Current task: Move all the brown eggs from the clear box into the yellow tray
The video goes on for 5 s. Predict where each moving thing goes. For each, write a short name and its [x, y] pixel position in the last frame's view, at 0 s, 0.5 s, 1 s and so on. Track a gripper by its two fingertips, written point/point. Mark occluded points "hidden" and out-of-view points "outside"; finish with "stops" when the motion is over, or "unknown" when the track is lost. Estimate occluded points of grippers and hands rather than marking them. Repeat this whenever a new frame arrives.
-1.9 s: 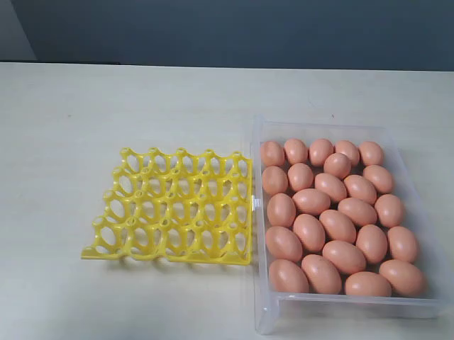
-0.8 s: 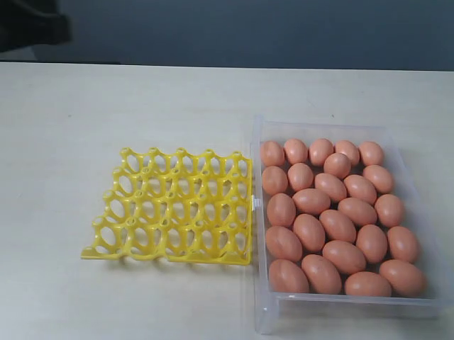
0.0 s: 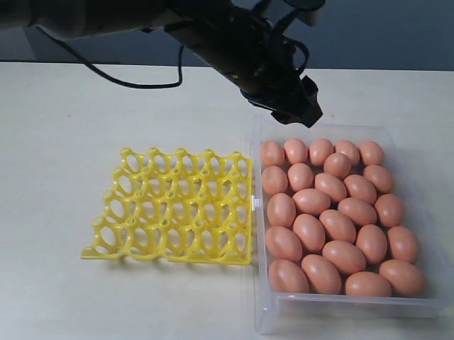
brown egg: [338, 166] [338, 166] [338, 166] [338, 166] [341, 137] [299, 94] [286, 113] [238, 115] [155, 98] [133, 132] [132, 149]
robot's left gripper: [291, 96]/[316, 119] [332, 137]/[353, 162] [334, 146]/[351, 173] [335, 152]/[350, 174] [344, 124]/[360, 147] [284, 73]/[305, 94] [268, 59]/[293, 78] [284, 108]/[304, 129] [143, 83]/[167, 97] [125, 120]/[149, 131] [122, 137]/[147, 147]

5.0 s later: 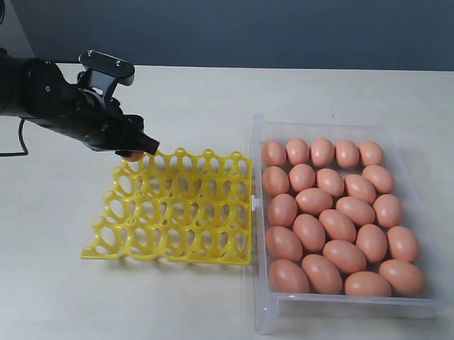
brown egg: [132, 149] [133, 155] [134, 158] [134, 158] [134, 158] [134, 158] [134, 158] [134, 158] [134, 158] [134, 158] hidden
brown egg: [314, 201] [314, 201] [314, 201] [314, 201] [314, 202] [315, 203] [321, 194] [340, 138] [304, 108] [230, 96] [201, 110]
brown egg: [282, 211] [282, 211] [282, 211] [282, 211] [282, 211] [283, 212] [284, 210] [306, 206] [313, 202] [312, 198] [312, 198]
robot's left gripper: [122, 137]/[147, 147] [123, 140]/[148, 149] [119, 135]/[152, 146] [260, 129]/[283, 158] [302, 169]/[315, 204] [315, 180]/[325, 214] [314, 183]/[322, 212] [335, 144]/[351, 171] [322, 93]/[347, 112] [212, 96]/[242, 111] [174, 89]/[206, 89]

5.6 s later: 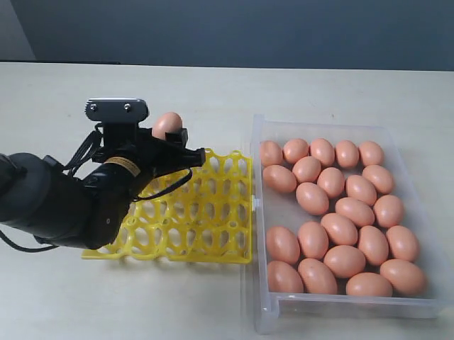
brown egg: [167, 127] [161, 142] [160, 150] [165, 154] stops
robot's left gripper: [159, 133]/[190, 134] [151, 156]/[181, 155] [152, 157]/[185, 157] [154, 135]/[189, 136] [173, 123]/[181, 123] [234, 105]/[237, 106] [270, 152]/[272, 180] [298, 157]/[294, 184] [286, 166]/[283, 192] [292, 164]/[290, 189] [285, 167]/[284, 192]

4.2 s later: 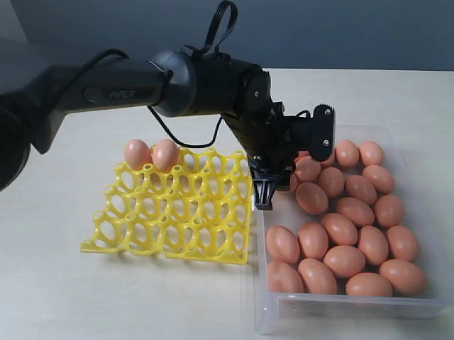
brown egg: [281, 179] [281, 180] [282, 182] [282, 190] [281, 196] [281, 196] [290, 180] [279, 182] [284, 181] [284, 188] [277, 187]
robot's left gripper: [288, 166]/[285, 191] [287, 166]/[286, 191] [284, 169]/[283, 194] [281, 187]/[282, 210] [282, 191]/[284, 215] [279, 190]/[282, 213] [308, 160]/[311, 171] [313, 155]/[316, 159] [287, 141]/[306, 158] [280, 171]/[301, 185] [276, 176]/[299, 192]

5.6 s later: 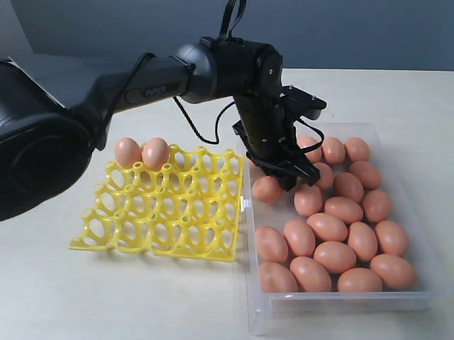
brown egg: [128, 153] [128, 153] [128, 153] [128, 153] [128, 153] [128, 153] [128, 153] [126, 154] [123, 156] [121, 158] [120, 159]
brown egg: [308, 199] [308, 198] [307, 197] [299, 195] [297, 193] [280, 174] [249, 141] [220, 125] [196, 134] [178, 142] [175, 144]
brown egg: [268, 189] [273, 195] [279, 199] [274, 204] [277, 210] stops
robot's left gripper: [276, 176]/[293, 188] [291, 177]/[322, 192] [306, 177]/[340, 187] [286, 186]/[318, 199] [287, 191]/[316, 202] [283, 148]/[312, 162] [279, 81]/[312, 96] [198, 109]/[226, 123] [175, 121]/[202, 134] [172, 143]/[198, 156] [169, 143]/[195, 157]

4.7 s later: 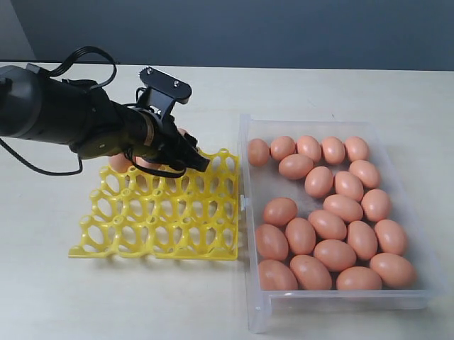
brown egg: [121, 159] [120, 159] [115, 160] [108, 161] stops
brown egg: [149, 158] [148, 158] [144, 160] [136, 161] stops
brown egg: [178, 143] [177, 146] [175, 154] [167, 161] stops
brown egg: [279, 212] [279, 212] [279, 212] [279, 212] [279, 212] [279, 212] [279, 212] [276, 214] [266, 216] [273, 185] [298, 100]
yellow egg tray: [161, 204] [161, 205] [156, 206] [150, 206] stops
clear plastic box: [330, 213] [330, 213] [330, 213] [330, 213] [330, 213] [330, 213] [330, 213] [327, 213] [316, 212] stops
robot's left gripper: [172, 143]/[198, 157] [172, 146]/[198, 160] [173, 150]/[199, 165] [164, 140]/[200, 159] [218, 135]/[252, 158] [267, 159]/[297, 192] [262, 179]/[288, 207] [269, 198]/[295, 225] [265, 208]/[289, 235] [278, 181]/[299, 204] [305, 87]/[336, 106]

